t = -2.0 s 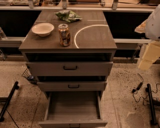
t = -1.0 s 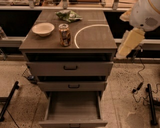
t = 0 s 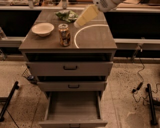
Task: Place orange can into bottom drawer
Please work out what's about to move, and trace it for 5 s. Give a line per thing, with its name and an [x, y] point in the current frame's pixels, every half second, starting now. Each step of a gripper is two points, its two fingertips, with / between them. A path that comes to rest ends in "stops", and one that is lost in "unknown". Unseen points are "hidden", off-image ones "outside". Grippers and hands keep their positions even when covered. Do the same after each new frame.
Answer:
orange can: [64, 35] [64, 35] [64, 35] [64, 35] [64, 35] [66, 35] [69, 32] [74, 34] [77, 36] [78, 54] [79, 63]
robot gripper: [76, 25]/[86, 0] [64, 28]/[84, 3] [56, 30]/[78, 10] [52, 33]/[72, 12] [51, 33]/[67, 16] [58, 31]/[64, 25] [61, 28]/[67, 22] [67, 30]/[73, 23] [70, 33]/[76, 24] [72, 53]/[77, 42] [73, 64]/[78, 52]

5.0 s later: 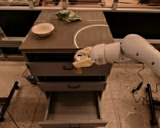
orange can: [79, 63] [76, 72] [74, 81] [65, 89] [56, 98] [57, 99] [59, 100] [60, 100] [60, 100] [61, 100] [62, 102]
robot gripper: [73, 64]/[78, 52] [71, 72]/[75, 61] [68, 81]/[72, 71] [60, 90]/[64, 80] [52, 99]/[56, 88] [52, 101]/[56, 90] [54, 103]/[58, 92] [55, 103]/[58, 93] [56, 103]/[58, 93] [57, 104]/[59, 94] [58, 106]/[60, 97]

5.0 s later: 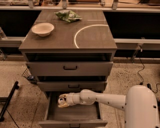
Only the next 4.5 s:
orange can: [62, 102] [63, 104] [64, 105] [65, 107] [64, 108] stops
robot gripper: [58, 106]/[60, 97] [60, 108]/[61, 99] [61, 110]/[62, 101] [61, 111]/[62, 102] [61, 112]/[62, 103] [61, 111]/[62, 103] [61, 111]/[63, 102] [62, 114]/[65, 99] [63, 117]/[68, 96] [66, 116]/[71, 95]

